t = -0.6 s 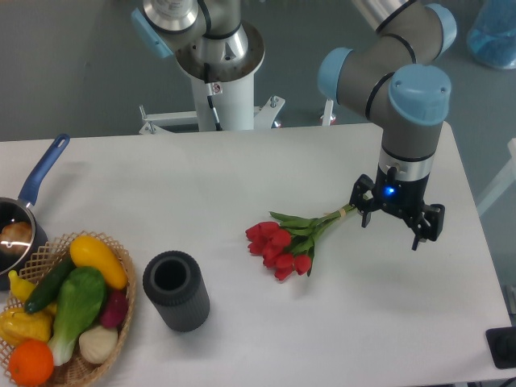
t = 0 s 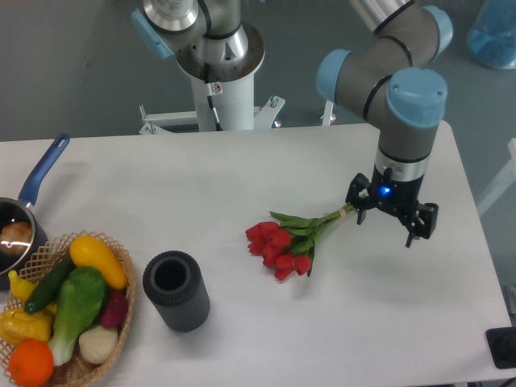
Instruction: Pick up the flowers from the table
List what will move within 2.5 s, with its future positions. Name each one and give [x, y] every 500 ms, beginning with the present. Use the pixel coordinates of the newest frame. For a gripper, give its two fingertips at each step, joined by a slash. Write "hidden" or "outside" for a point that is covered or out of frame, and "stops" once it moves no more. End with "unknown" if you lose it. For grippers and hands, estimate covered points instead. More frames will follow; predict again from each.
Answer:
gripper: [412, 244]/[366, 223] [384, 233]/[343, 213] [340, 231]/[309, 203] [318, 240]/[289, 210] [314, 241]/[290, 217] [309, 230]/[309, 230]

